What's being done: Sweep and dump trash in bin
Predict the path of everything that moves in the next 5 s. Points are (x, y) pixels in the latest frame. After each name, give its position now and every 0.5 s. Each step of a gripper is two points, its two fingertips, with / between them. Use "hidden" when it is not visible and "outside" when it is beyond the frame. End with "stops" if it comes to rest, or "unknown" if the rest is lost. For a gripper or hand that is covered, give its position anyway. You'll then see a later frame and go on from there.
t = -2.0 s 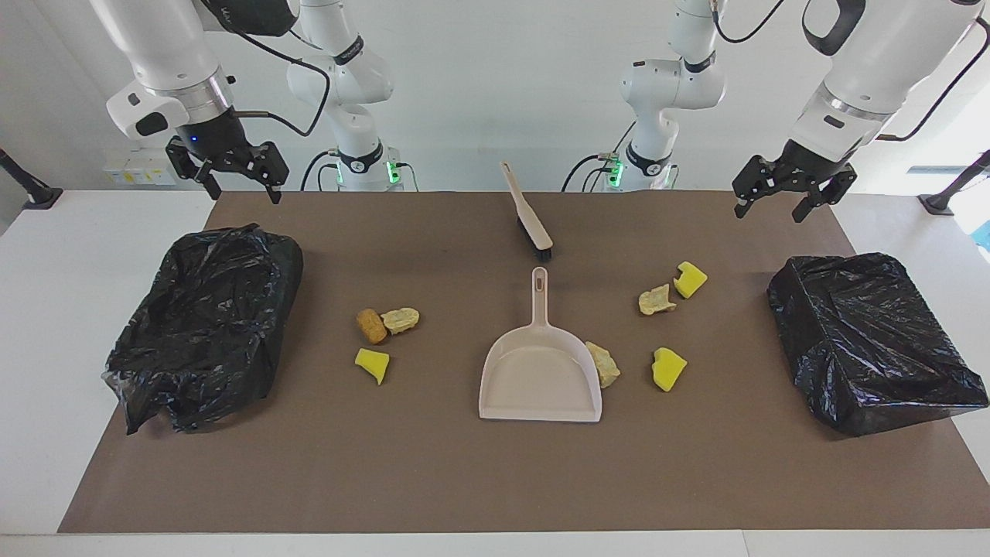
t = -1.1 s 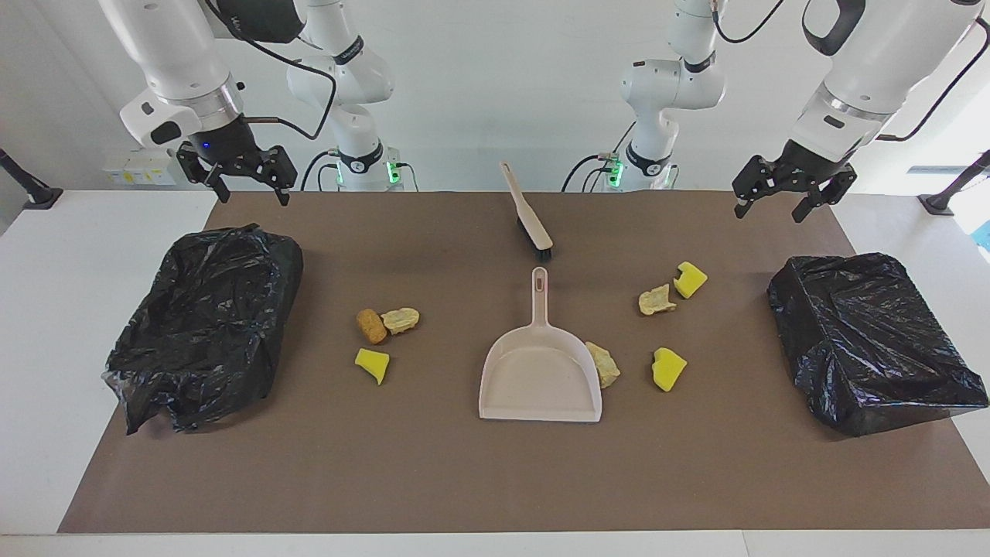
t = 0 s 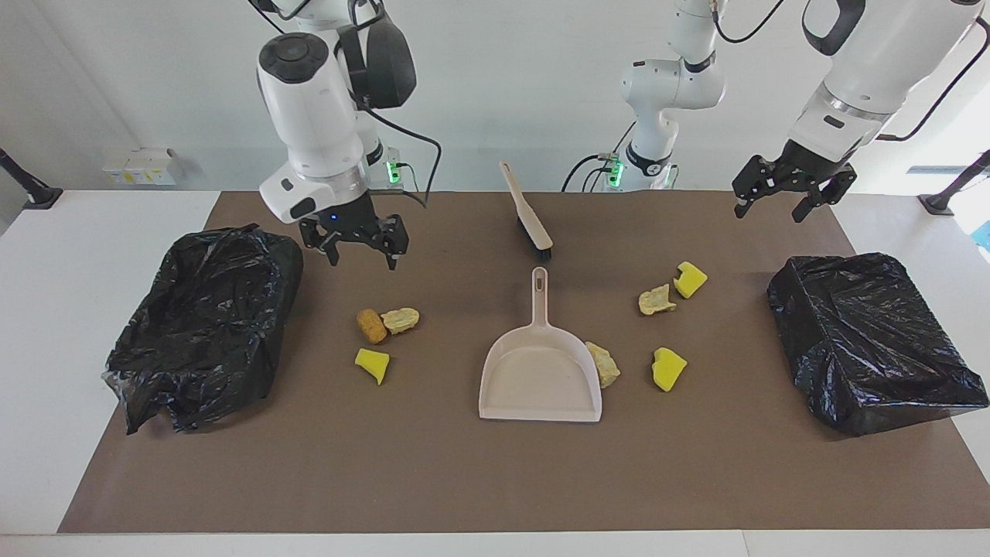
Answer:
beige dustpan: (540, 367) (540, 367) (540, 367) (540, 367) (540, 367) (539, 367) (529, 368) (508, 372) (477, 366) (472, 359) (485, 342)
robot's left gripper: (742, 212)/(796, 215) (740, 209)/(793, 213) (745, 208)/(798, 211) (733, 210)/(783, 213) (681, 212)/(726, 215) (644, 217)/(685, 216) (608, 214)/(647, 210) (551, 206)/(588, 200) (503, 200)/(536, 193) (502, 195)/(519, 191) (512, 196)/(521, 193)
robot's right gripper: (385, 288)/(438, 290) (479, 298)/(528, 300) (514, 319)/(559, 320) (519, 310)/(562, 311) (518, 302)/(553, 304) (526, 301)/(547, 301) (522, 305)/(537, 305) (466, 298)/(481, 295) (418, 307)/(432, 298) (398, 315)/(408, 303) (412, 323)/(418, 310)

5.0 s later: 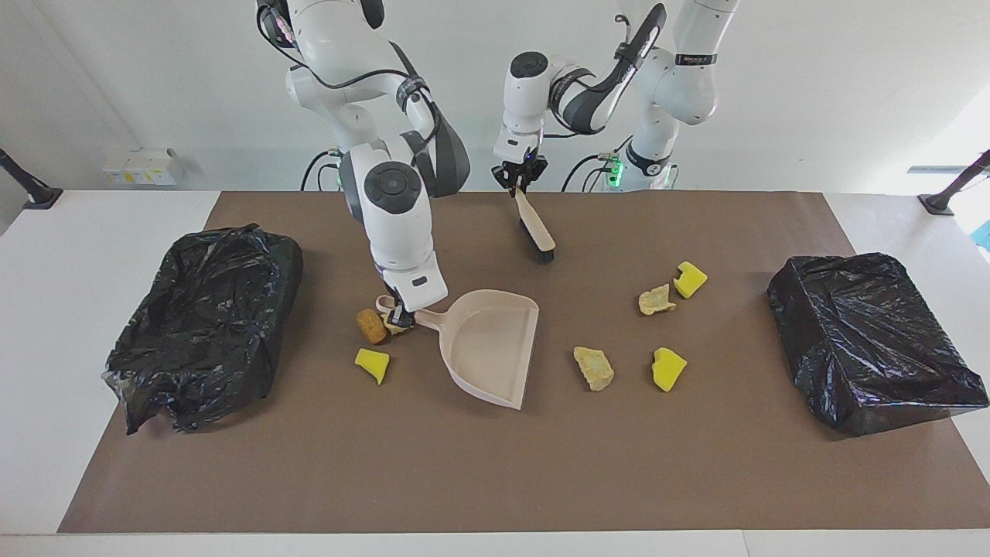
beige dustpan: (484, 342) (496, 339) (503, 335) stops
beige hand brush with black bristles: (532, 220) (585, 233) (661, 246) (684, 256) (669, 277) (651, 303) (638, 320) (600, 316) (542, 295) (643, 325) (690, 357)
yellow sponge piece: (690, 278) (690, 278) (690, 278) (687, 277) (667, 291) (643, 313) (624, 332) (581, 325) (510, 302) (529, 306) (529, 306)
bread piece with orange crust: (656, 300) (656, 300) (656, 300) (656, 300) (648, 307) (626, 323) (602, 333) (565, 332) (507, 328) stops
large pale bread chunk: (594, 367) (594, 367) (594, 367) (594, 367) (594, 367) (594, 367) (594, 367) (582, 364) (551, 357) (562, 353) (563, 351)
yellow sponge piece: (668, 368) (668, 368) (668, 368) (668, 368) (668, 368) (665, 376) (657, 392) stops
robot's left gripper: (511, 195)/(519, 193) (554, 210)/(562, 204) (629, 234)/(634, 226) (656, 239)/(662, 232) (628, 259)/(636, 253) (623, 285)/(633, 282) (602, 288)/(613, 288) (532, 262)/(543, 263) (544, 253)/(555, 253) (625, 282)/(636, 281) (674, 319)/(686, 319)
robot's right gripper: (411, 323)/(417, 309) (424, 324)/(429, 310) (438, 324)/(441, 310) stops

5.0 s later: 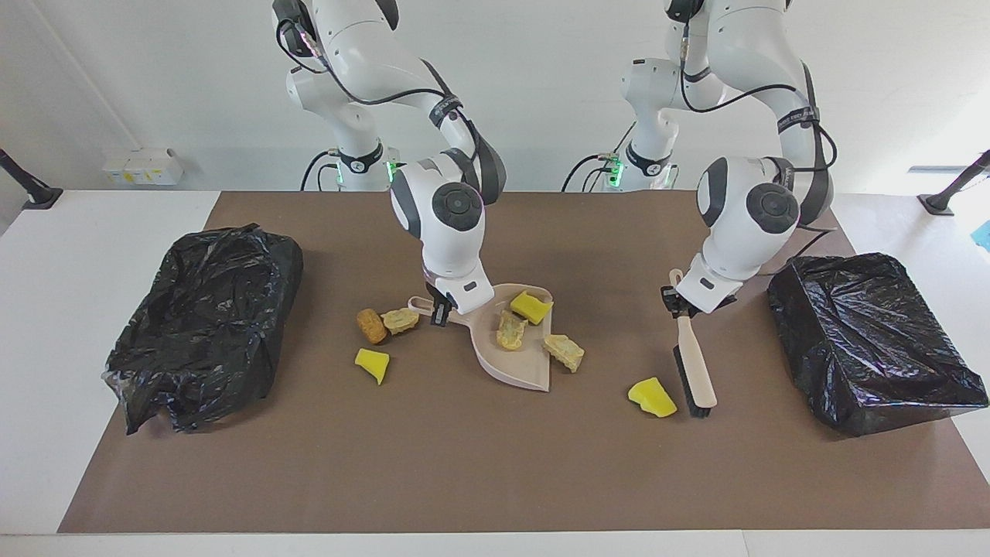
beige dustpan: (506, 333) (506, 333) (506, 333) (506, 333) (506, 333) (481, 332) (350, 330) (251, 303) (178, 278) (162, 286) (145, 285)
beige hand brush with black bristles: (691, 356) (671, 365) (608, 346) (593, 331) (600, 328) (606, 327) (622, 316) (582, 289) (550, 251) stops
yellow sponge piece: (529, 306) (529, 306) (529, 305) (518, 306) (512, 306) (489, 305) (365, 296) (268, 273) (191, 250) (224, 280) (241, 287)
bread piece with orange crust: (510, 330) (510, 330) (506, 330) (492, 328) (484, 326) (458, 323) (317, 307) (221, 283) (144, 262) (186, 302) (238, 318)
large pale bread chunk: (563, 351) (563, 351) (545, 338) (515, 332) (500, 331) (472, 329) (330, 320) (230, 296) (159, 273) (163, 292) (178, 303)
yellow sponge piece: (653, 398) (641, 393) (585, 364) (545, 342) (531, 334) (505, 334) (371, 334) (272, 309) (202, 283) (195, 274) (206, 280)
robot's left gripper: (675, 316)/(687, 315) (628, 320)/(640, 321) (552, 277)/(563, 279) (563, 282)/(574, 283) (593, 293)/(604, 291) (609, 291)/(619, 289) (601, 279)/(612, 277) (550, 243)/(560, 242) (528, 216)/(537, 215) (525, 221)/(544, 219) (562, 248)/(599, 241)
robot's right gripper: (441, 320)/(444, 307) (441, 321)/(444, 307) (441, 321)/(444, 307) (441, 321)/(444, 307) (440, 321)/(444, 308) (396, 314)/(404, 301) (277, 294)/(289, 280) (142, 260)/(155, 247) (71, 251)/(81, 237) (65, 273)/(71, 258) (47, 269)/(52, 254)

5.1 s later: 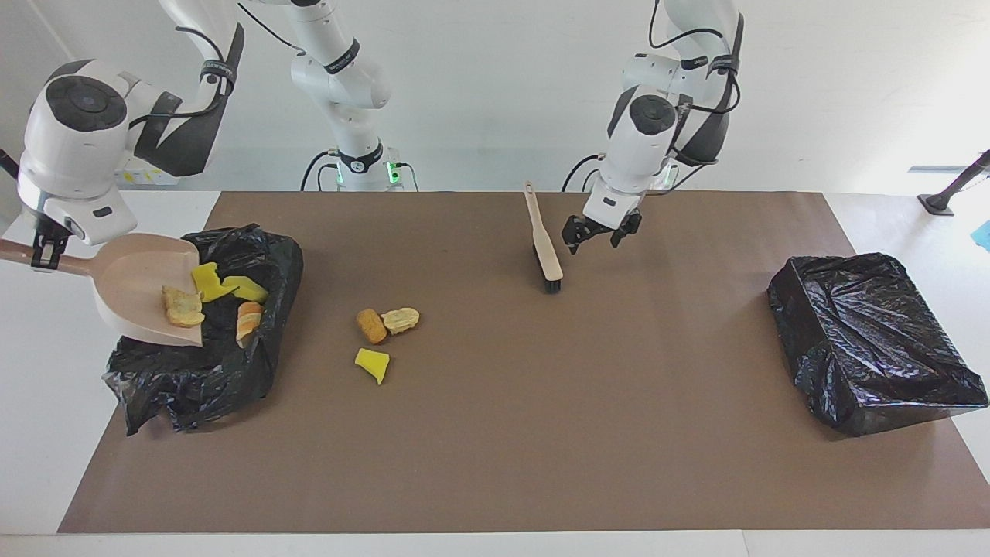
beige dustpan: (141, 285) (144, 283) (144, 277) (155, 266) (242, 300) (407, 335) (470, 357) (519, 377) (553, 391) stops
large pale bread chunk: (181, 305) (196, 305) (207, 321) (204, 323) hidden (204, 323) stops
robot's left gripper: (577, 253)/(615, 246) (649, 273)/(692, 271) (717, 239)/(767, 242) stops
robot's right gripper: (41, 268)/(46, 252) (44, 265)/(47, 248) (49, 252)/(52, 235) (44, 215)/(56, 201) (172, 229)/(190, 220) (346, 250)/(363, 245) (483, 307)/(499, 303) (534, 314)/(549, 312) (535, 321)/(550, 320) (523, 326)/(553, 323) (498, 293)/(544, 290)

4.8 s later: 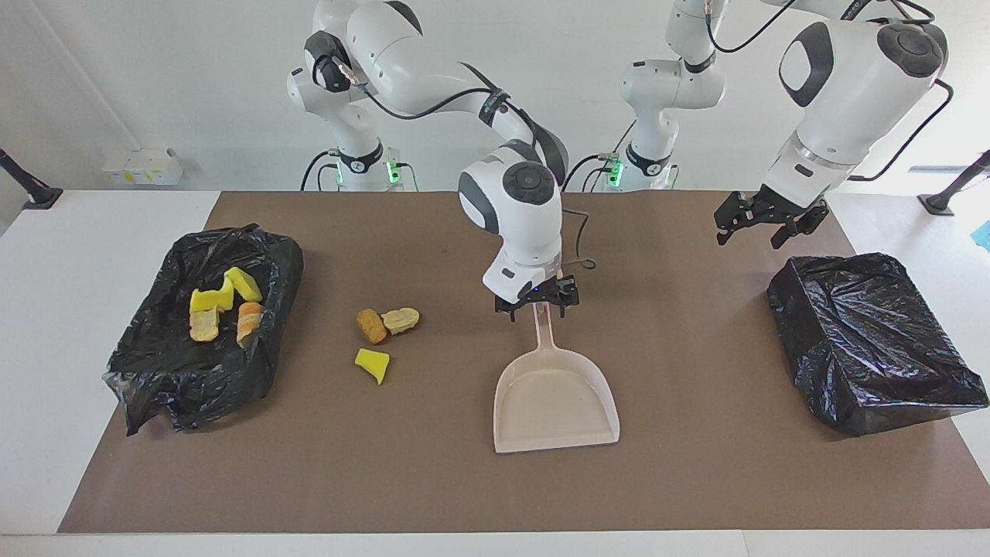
beige dustpan: (554, 393) (554, 393) (554, 393) (554, 393) (554, 393) (554, 393) (554, 393) (554, 395) (555, 397) (555, 399) (604, 401)
beige hand brush with black bristles: (544, 248) (544, 248) (544, 248) (544, 248) (543, 247) (535, 247) (494, 245) (447, 263) (403, 290) (358, 317) (396, 307)
orange-brown bread nugget: (371, 325) (371, 325) (371, 325) (371, 325) (371, 325) (371, 325) (371, 325) (373, 325) (375, 325) (377, 325) (416, 320)
small pale bread piece: (401, 320) (401, 320) (401, 320) (401, 320) (401, 320) (401, 320) (401, 320) (401, 320) (403, 320) (404, 320) (443, 320)
yellow sponge wedge: (373, 364) (373, 364) (373, 364) (373, 364) (373, 364) (373, 364) (373, 364) (375, 364) (379, 364) (382, 364) (407, 365)
robot's left gripper: (724, 240)/(774, 242) (724, 240)/(774, 242) (723, 240)/(773, 242) (731, 237)/(782, 239) (732, 237)/(783, 239) (710, 259)/(761, 263) (656, 298)/(705, 304) (568, 320)/(613, 323) (514, 320)/(556, 321) (536, 332)/(551, 332) (608, 326)/(623, 325)
robot's right gripper: (507, 312)/(553, 308) (503, 242)/(547, 237) (511, 205)/(548, 197) (508, 213)/(544, 207) (521, 214)/(533, 212) (521, 215)/(531, 214) (499, 206)/(509, 205) (407, 226)/(419, 227) (316, 269)/(329, 269) (343, 273)/(355, 272) (403, 263)/(414, 262)

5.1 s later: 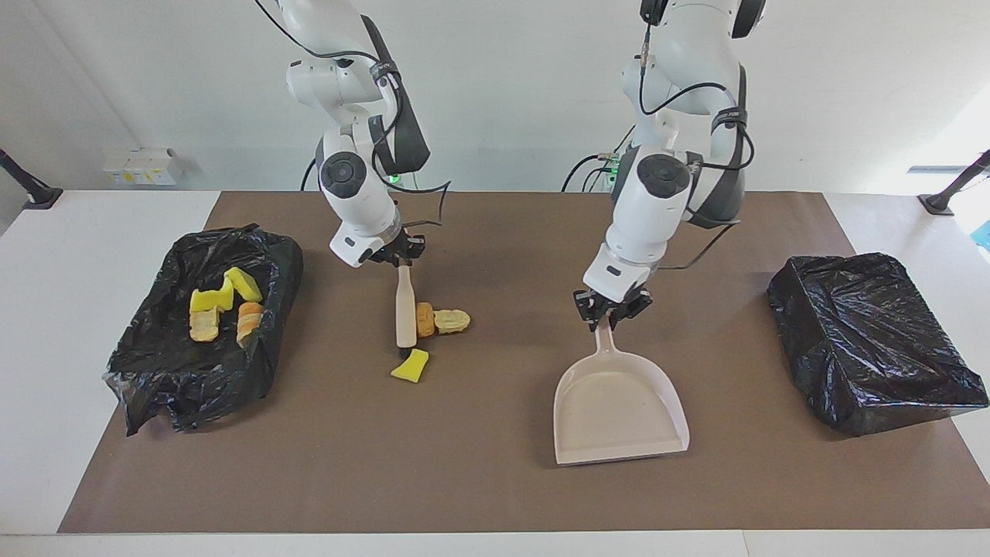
beige dustpan: (617, 401) (663, 384) (636, 353) (597, 325) (582, 317) (569, 312) (549, 306) (545, 303) (535, 306) (544, 305) (575, 305)
beige hand brush with black bristles: (405, 305) (411, 305) (352, 339) (366, 352) (389, 327) (411, 308) (466, 291) (493, 284) (476, 266) (469, 253) (470, 251)
orange-brown bread nugget: (425, 319) (438, 319) (438, 319) (438, 319) (438, 319) (438, 312) (487, 302) (513, 296) (515, 298) (521, 295) (554, 294)
small pale bread piece: (452, 320) (464, 322) (464, 322) (464, 322) (464, 322) (467, 319) (511, 317) (534, 317) (535, 323) (543, 322) (577, 323)
yellow sponge wedge: (411, 365) (413, 368) (399, 382) (402, 381) (420, 356) (439, 339) (494, 328) (520, 325) (521, 336) (528, 334) (565, 336)
robot's left gripper: (630, 321)/(646, 320) (673, 304)/(688, 310) (687, 299)/(698, 310) (659, 295)/(663, 308) (643, 291)/(648, 303) (629, 286)/(634, 298) (607, 281)/(611, 292) (594, 280)/(598, 291) (594, 286)/(598, 297) (609, 292)/(613, 304) (688, 284)/(694, 298)
robot's right gripper: (411, 261)/(422, 260) (381, 269)/(393, 268) (321, 303)/(334, 299) (332, 319)/(344, 315) (367, 283)/(378, 279) (391, 268)/(402, 265) (451, 253)/(462, 250) (502, 238)/(512, 237) (466, 221)/(478, 219) (460, 208)/(472, 207) (473, 212)/(484, 211)

